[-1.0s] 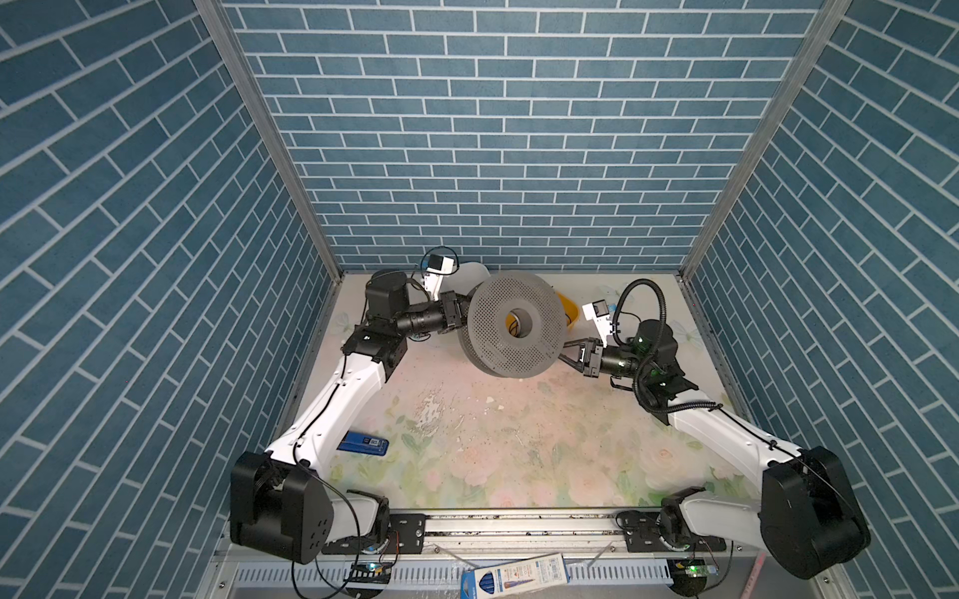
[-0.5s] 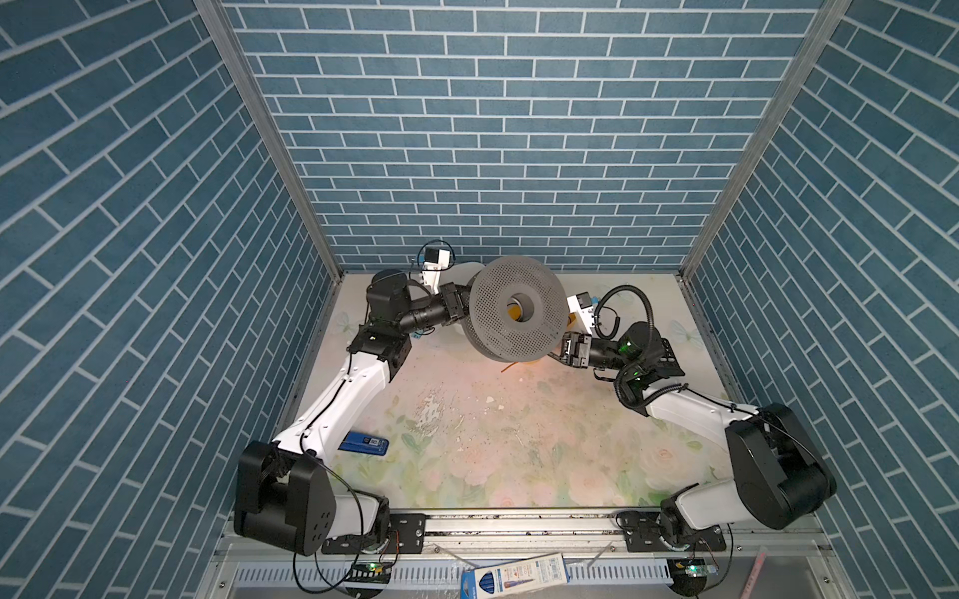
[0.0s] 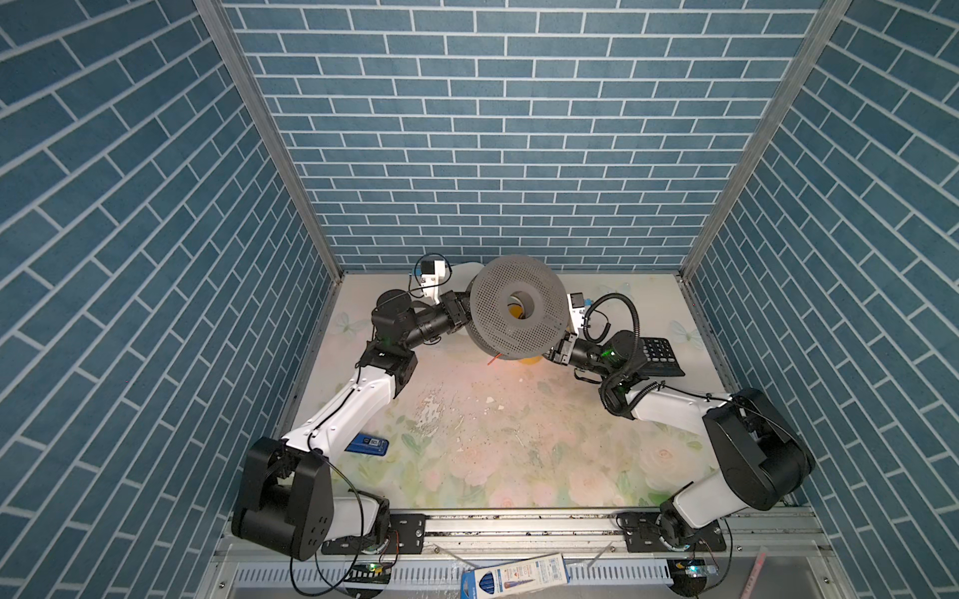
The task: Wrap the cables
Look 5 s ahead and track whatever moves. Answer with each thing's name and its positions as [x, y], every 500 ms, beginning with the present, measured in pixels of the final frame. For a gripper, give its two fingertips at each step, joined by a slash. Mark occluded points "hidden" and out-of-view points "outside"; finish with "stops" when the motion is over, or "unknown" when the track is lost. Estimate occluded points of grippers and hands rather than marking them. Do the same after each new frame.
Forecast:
left gripper: [478, 297]/[478, 310] [475, 297]/[476, 310] [477, 301]/[477, 314] [482, 308]/[480, 322] [483, 311]/[481, 326] stops
right gripper: [548, 343]/[542, 353] [547, 336]/[540, 347] [550, 334]/[542, 344] [557, 338]/[549, 348] [559, 341]/[553, 351] [564, 336]/[559, 347] stops

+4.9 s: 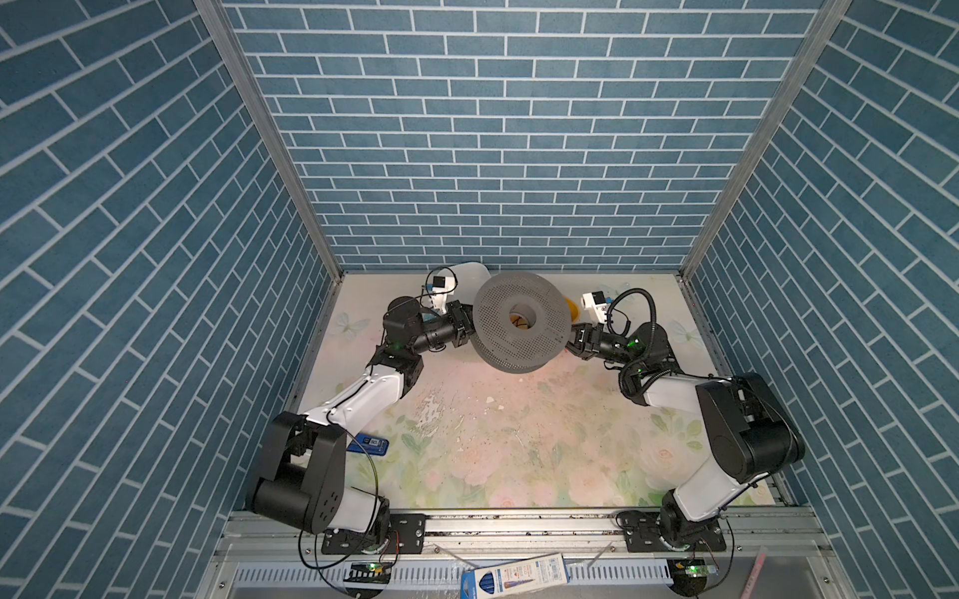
grey cable spool: [520, 322] [518, 334] [516, 346] [517, 371] [515, 397] [512, 395] stops
left gripper: [482, 313]/[481, 328] [480, 332]/[478, 346] [478, 351]/[476, 363] [473, 370]/[462, 383] [465, 370]/[454, 382] [465, 368]/[454, 380] [460, 361]/[450, 373] [436, 349]/[431, 364] [417, 352]/[416, 368] [406, 364]/[406, 379] [405, 360]/[396, 373]
right gripper: [568, 328]/[563, 343] [564, 337]/[561, 350] [560, 347]/[558, 357] [559, 368]/[557, 377] [554, 391]/[554, 400] [553, 382]/[551, 398] [550, 386]/[556, 400] [562, 366]/[573, 381] [591, 353]/[598, 371] [629, 352]/[626, 371] [638, 368]/[635, 382]

